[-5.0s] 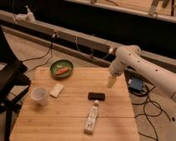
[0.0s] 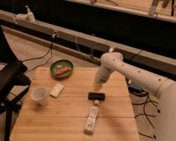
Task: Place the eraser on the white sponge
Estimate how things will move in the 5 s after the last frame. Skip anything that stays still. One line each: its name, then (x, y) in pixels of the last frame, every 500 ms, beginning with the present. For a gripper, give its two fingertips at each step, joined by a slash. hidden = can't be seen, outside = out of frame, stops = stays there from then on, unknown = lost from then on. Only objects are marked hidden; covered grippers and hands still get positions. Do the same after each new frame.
robot gripper: (96, 92)/(95, 86) (95, 92)/(94, 86) (95, 93)/(94, 87) (94, 94)/(93, 87) (94, 95)/(93, 88) (93, 96)/(92, 89) (93, 96)/(92, 89) (92, 97)/(91, 90) (91, 99)/(91, 91) (91, 102)/(91, 93) (90, 105)/(91, 95)

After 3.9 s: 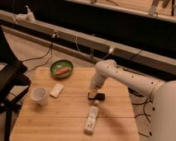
robot gripper: (92, 98)/(91, 90) (91, 101)/(91, 93) (91, 104)/(91, 95) (91, 104)/(91, 95) (91, 103)/(92, 95) (91, 102)/(92, 95) (91, 101)/(92, 95) (91, 101)/(92, 95) (91, 100)/(92, 95) (91, 100)/(92, 95) (89, 99)/(90, 94)

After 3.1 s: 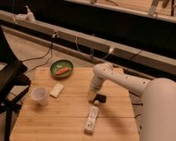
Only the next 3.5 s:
black eraser: (98, 98) (98, 98) (98, 97) (98, 97) (96, 96) (94, 95) (92, 93) (89, 92)
robot gripper: (91, 101)/(92, 95) (91, 101)/(92, 95) (91, 100)/(92, 95) (91, 100)/(92, 95) (89, 99)/(90, 94) (86, 98)/(87, 93) (84, 98)/(84, 92) (81, 97)/(81, 91)

